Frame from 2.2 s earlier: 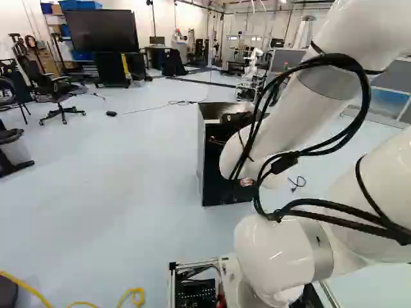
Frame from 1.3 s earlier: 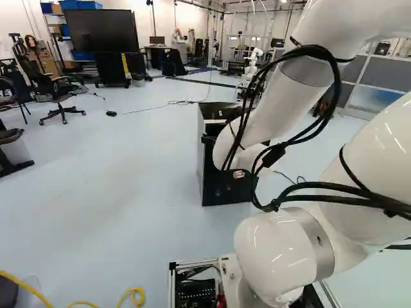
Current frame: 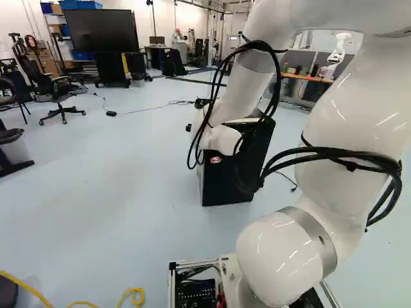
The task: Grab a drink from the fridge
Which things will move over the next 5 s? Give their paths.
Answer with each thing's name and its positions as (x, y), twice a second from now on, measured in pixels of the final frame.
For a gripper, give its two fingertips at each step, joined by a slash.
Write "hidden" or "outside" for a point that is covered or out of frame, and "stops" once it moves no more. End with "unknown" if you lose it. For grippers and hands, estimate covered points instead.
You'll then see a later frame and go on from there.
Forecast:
robot's right gripper: (191, 126)/(216, 127) (190, 124)/(215, 127) (189, 123)/(214, 129) (190, 125)/(213, 132) (191, 124)/(213, 132) (196, 122)/(217, 132) (199, 127)/(219, 138) (198, 132)/(219, 139) (198, 130)/(219, 137) (200, 129)/(220, 136) (203, 128)/(223, 136)

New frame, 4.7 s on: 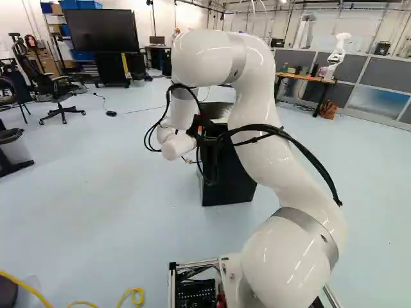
black mini fridge door: (233, 164) (233, 164) (234, 167) (237, 172) (240, 176) (243, 179) (247, 182) (252, 185) (259, 188) (267, 190) (276, 191)
robot's right gripper: (201, 128)/(221, 136) (205, 128)/(224, 136) (209, 129)/(229, 137) (214, 134)/(236, 141) (219, 139)/(242, 146) (225, 144)/(250, 151) (234, 150)/(262, 156) (249, 154)/(279, 162) (262, 160)/(295, 169) (277, 164)/(311, 176) (294, 165)/(329, 181)

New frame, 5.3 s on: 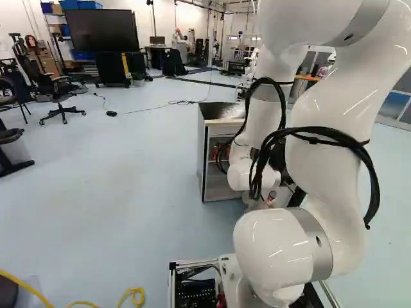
black mini fridge door: (281, 191) (289, 189) (293, 187) (296, 185) stops
robot's right gripper: (303, 166)/(337, 183) (317, 165)/(348, 186) (332, 166)/(360, 188) (338, 168)/(366, 191) (316, 163)/(349, 181) (285, 153)/(318, 164) (258, 142)/(287, 148) (241, 138)/(266, 140) (231, 139)/(254, 138) (219, 144)/(241, 141) (216, 148)/(238, 148)

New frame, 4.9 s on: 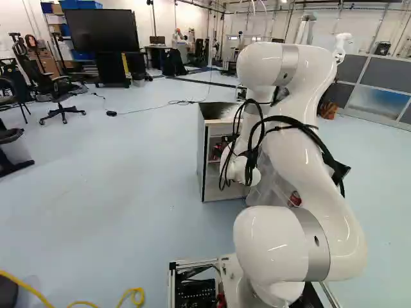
robot's right gripper: (217, 147)/(238, 146) (216, 150)/(237, 153) (216, 155)/(236, 157) (216, 160)/(236, 162) (217, 162)/(236, 164) (218, 161)/(237, 164) (218, 160)/(238, 163) (218, 158)/(237, 160) (215, 154)/(233, 155) (214, 156)/(231, 156) (212, 156)/(229, 156)

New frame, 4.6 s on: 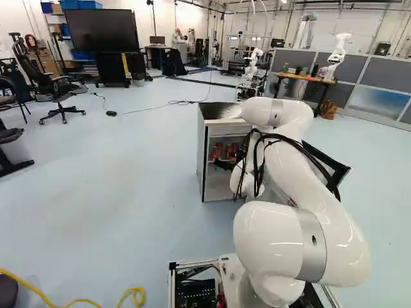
robot's right gripper: (214, 156)/(230, 156) (212, 156)/(229, 156) (212, 160)/(228, 159) (212, 158)/(227, 157) (211, 159)/(227, 156) (211, 159)/(227, 155) (211, 158)/(227, 154) (210, 159)/(226, 155) (210, 157)/(226, 153) stops

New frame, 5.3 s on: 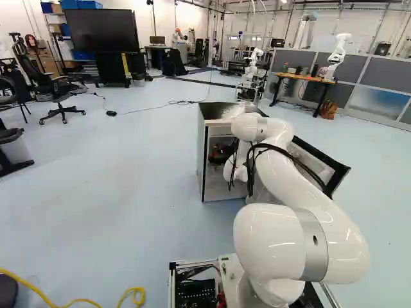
red soda can: (215, 153) (215, 153) (216, 153) (217, 155) (218, 155) (220, 155) (226, 154) (232, 150) (235, 145) (237, 140) (238, 135)
robot's right gripper: (208, 155)/(223, 150) (212, 152)/(217, 151) (212, 154)/(217, 152) (212, 154)/(217, 153) (213, 155)/(219, 153) (216, 155)/(222, 154) (221, 154)/(227, 153) (227, 150)/(234, 149) (230, 144)/(237, 144) (231, 139)/(238, 138) (232, 133)/(239, 133)

